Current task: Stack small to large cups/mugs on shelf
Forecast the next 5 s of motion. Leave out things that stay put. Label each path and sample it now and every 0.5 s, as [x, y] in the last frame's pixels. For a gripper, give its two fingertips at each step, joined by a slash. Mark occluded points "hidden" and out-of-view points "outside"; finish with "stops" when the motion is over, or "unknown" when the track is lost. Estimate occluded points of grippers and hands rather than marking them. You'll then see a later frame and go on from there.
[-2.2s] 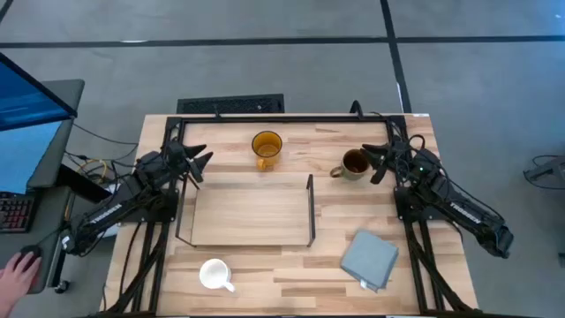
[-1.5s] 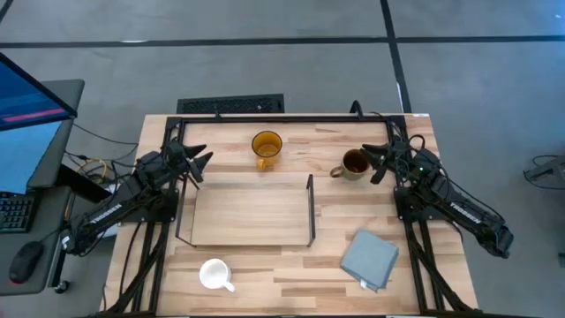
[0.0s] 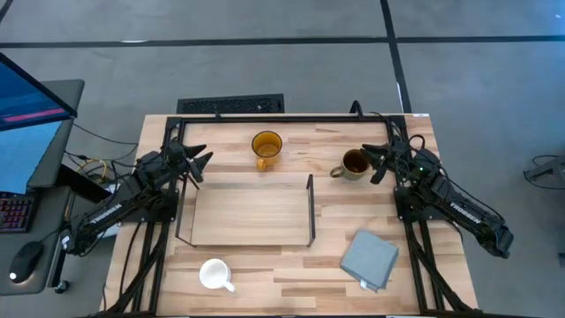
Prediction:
robot's left gripper: [207, 147]/[213, 154] [207, 147]/[213, 154] [207, 147]/[213, 153] [207, 147]/[213, 153] [207, 146]/[213, 152] [205, 144]/[211, 150] [205, 143]/[211, 148] [204, 139]/[206, 148] [211, 145]/[212, 157] [212, 161]/[209, 174] [230, 211]/[226, 224]

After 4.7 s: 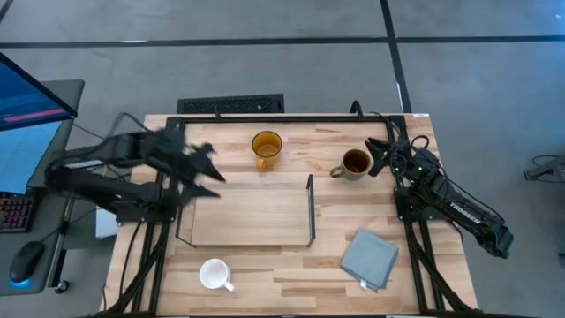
robot's left gripper: [225, 181]/[220, 195] [218, 224]/[218, 234] [215, 245]/[219, 255] [218, 245]/[224, 256] [210, 255]/[218, 265] [204, 265]/[214, 274] [205, 267]/[216, 276] [197, 260]/[208, 268] [201, 261]/[212, 269] [204, 260]/[215, 268] [205, 261]/[216, 268]

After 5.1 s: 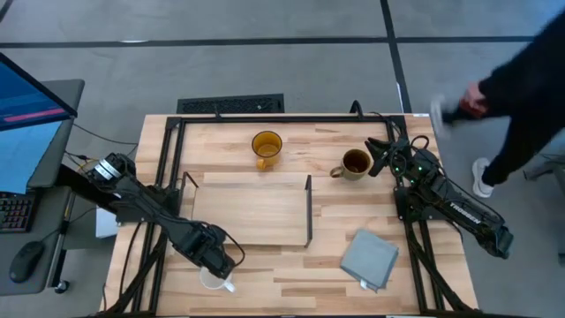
white mug: [216, 275] [218, 273] [222, 266] [221, 251] [217, 227] [214, 209] [213, 210] stops
robot's left gripper: [205, 260]/[216, 267] [207, 259]/[214, 264] [213, 258]/[213, 258] [219, 238]/[219, 238] [208, 209]/[208, 209] [211, 192]/[211, 192] [217, 199]/[217, 199] [217, 197]/[217, 198] [218, 196]/[217, 198] [223, 199]/[221, 201] [222, 205]/[220, 207]

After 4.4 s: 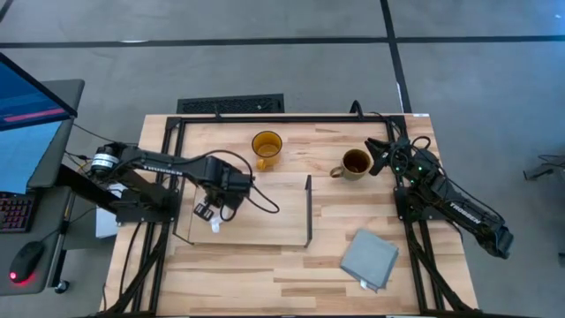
robot's left gripper: [222, 198]/[220, 200] [222, 204]/[220, 206] [221, 205]/[220, 207] [223, 202]/[219, 208] [225, 202]/[219, 210] [226, 208]/[219, 216] [225, 210]/[218, 218] [224, 209]/[218, 217] [208, 200]/[202, 209] [224, 161]/[225, 173] [199, 118]/[205, 129]

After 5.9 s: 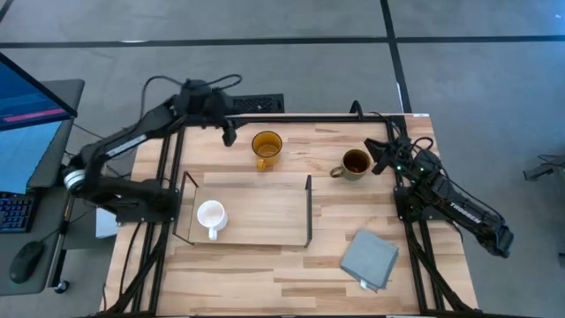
amber glass mug: [267, 148] [267, 148] [267, 148] [267, 148] [265, 148] [264, 150] [264, 153] [263, 155] [260, 159] [260, 163] [261, 167]
robot's left gripper: [245, 113]/[249, 121] [265, 121]/[266, 129] [264, 124]/[265, 132] [266, 129]/[266, 137] [263, 128]/[263, 137] [264, 130]/[264, 138] [266, 136]/[265, 142] [265, 144]/[265, 145] [257, 148]/[257, 149] [255, 143]/[255, 143] [255, 151]/[255, 152]

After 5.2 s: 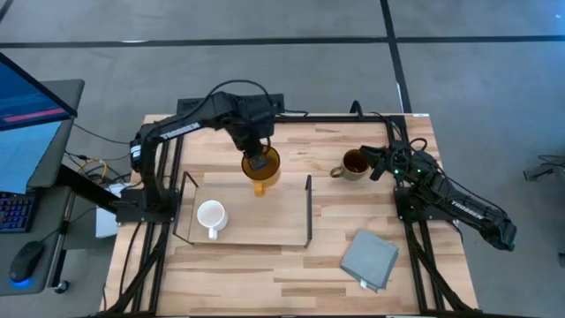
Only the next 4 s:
amber glass mug: [261, 169] [261, 190] [256, 203] [252, 216] [249, 222] [246, 220] [245, 216] stops
robot's left gripper: [256, 155]/[256, 156] [253, 176]/[253, 176] [255, 191]/[256, 191] [247, 202]/[247, 202] [244, 207]/[245, 208] [242, 205]/[243, 205] [241, 202]/[241, 203] stops

